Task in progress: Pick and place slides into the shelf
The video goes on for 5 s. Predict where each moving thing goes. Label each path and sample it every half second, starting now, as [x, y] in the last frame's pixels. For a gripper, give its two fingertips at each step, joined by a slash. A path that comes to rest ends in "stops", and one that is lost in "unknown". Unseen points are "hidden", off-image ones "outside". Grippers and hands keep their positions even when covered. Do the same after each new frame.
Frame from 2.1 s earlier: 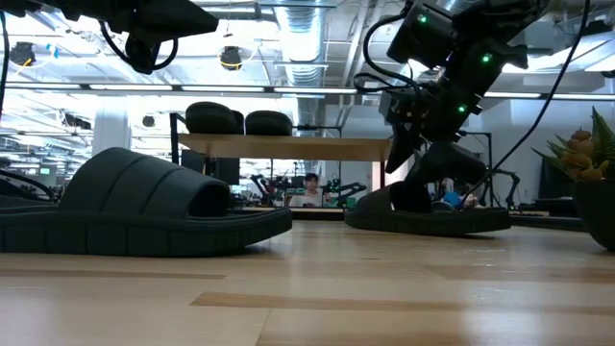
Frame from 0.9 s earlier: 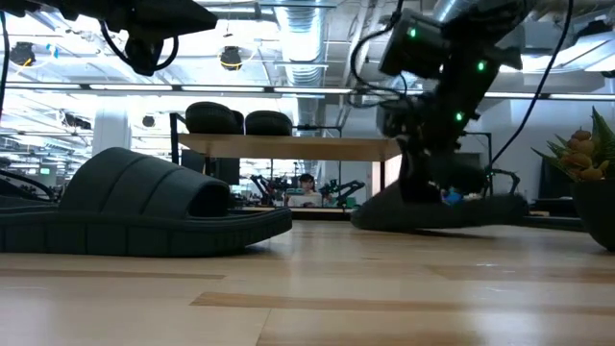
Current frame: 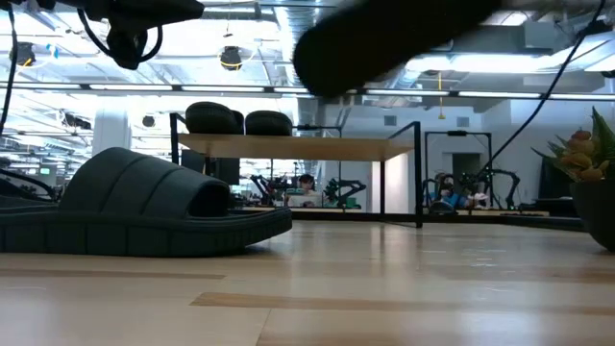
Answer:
black slide sandal: [396, 31] [329, 2] [323, 57] [323, 96] [325, 118] [324, 120] [320, 118] [315, 117] [315, 119] stops
robot's left gripper: [203, 11]/[203, 11] outside outside outside outside outside outside outside outside outside outside
robot's right gripper: [364, 31]/[364, 31] outside [325, 51]/[325, 51] [323, 90]/[323, 90] [322, 115]/[322, 115] [320, 118]/[320, 118] [316, 116]/[316, 116] [313, 121]/[313, 117] [320, 127]/[320, 117] [319, 113]/[318, 101] [324, 65]/[326, 55]

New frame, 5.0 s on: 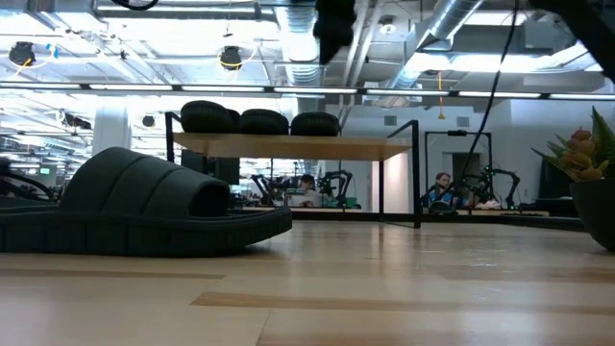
robot's left gripper: outside outside outside [83, 60]/[83, 60] outside outside outside outside outside [4, 216]/[4, 216] outside
robot's right gripper: [324, 65]/[326, 55] outside outside/[358, 12] outside/[374, 5] [373, 1]/[378, 17] [373, 1]/[377, 17] outside/[377, 9] outside/[377, 8] outside/[377, 8] outside/[377, 8] outside/[377, 3]

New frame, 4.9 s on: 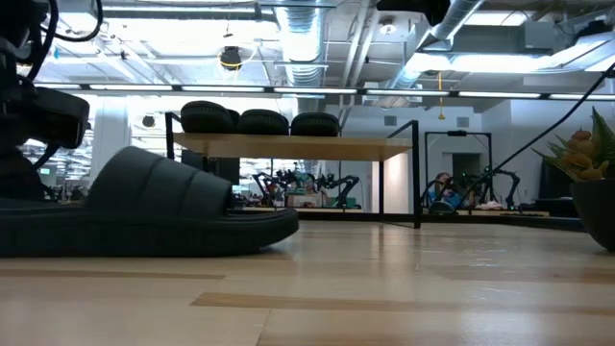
robot's left gripper: outside outside outside outside [42, 181]/[42, 181] [19, 221]/[19, 221] outside [30, 107]/[30, 107] [64, 132]/[57, 128] [125, 152]/[106, 144] [124, 157]/[104, 147]
robot's right gripper: outside/[377, 6] outside outside outside outside outside outside outside outside outside outside

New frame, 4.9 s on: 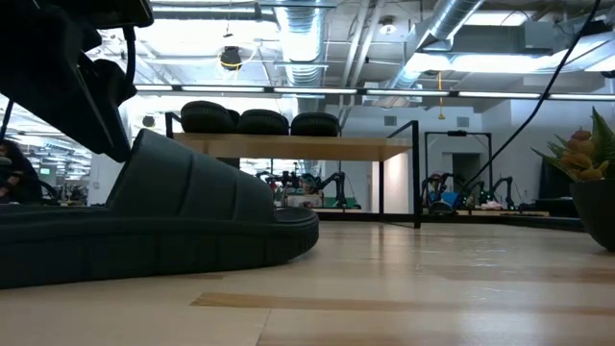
black slide sandal: [146, 217] [146, 217] [146, 217] [154, 217] [164, 216] [172, 174] [168, 58] hidden hidden hidden hidden
robot's left gripper: [126, 158]/[107, 149] [131, 154]/[111, 143] [131, 152]/[112, 140] [148, 216]/[133, 218] [196, 204]/[197, 205] [213, 188]/[213, 188] [267, 68]/[267, 68] outside outside outside outside

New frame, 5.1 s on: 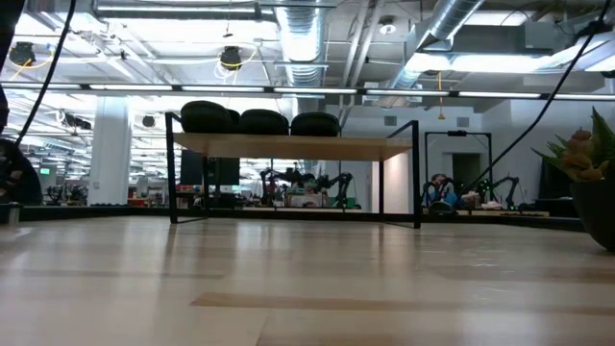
black slide sandal: hidden hidden hidden hidden hidden hidden hidden hidden hidden [365, 1] [361, 62]
robot's right gripper: outside outside outside outside outside outside outside outside outside outside [387, 57]/[389, 62]

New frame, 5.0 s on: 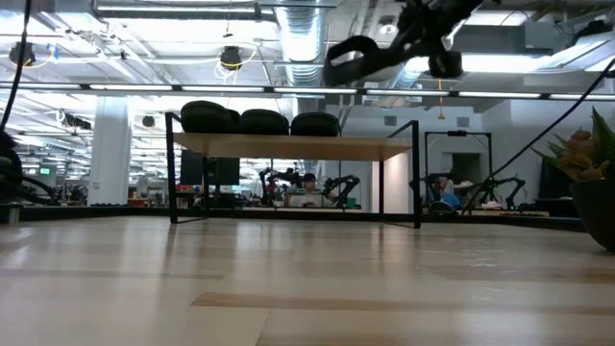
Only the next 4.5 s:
black slide sandal: [315, 124] [315, 124] [311, 124] [307, 124] stops
black slide sandal: [361, 62] [373, 87] [354, 104] [356, 107] [357, 110] [358, 110] [360, 109] [359, 112] [359, 119] [359, 119]
black slide sandal: [209, 118] [209, 118] [206, 118] [201, 118] stops
black slide sandal: [263, 123] [263, 123] [259, 123] [255, 122] stops
robot's right gripper: [387, 57]/[389, 62] [391, 80]/[394, 85] [368, 98]/[371, 102] [373, 103]/[376, 107] [371, 99]/[375, 103] [373, 99]/[377, 104] [369, 94]/[379, 105] [365, 86]/[384, 106] [371, 83]/[391, 104] [404, 86]/[405, 88]

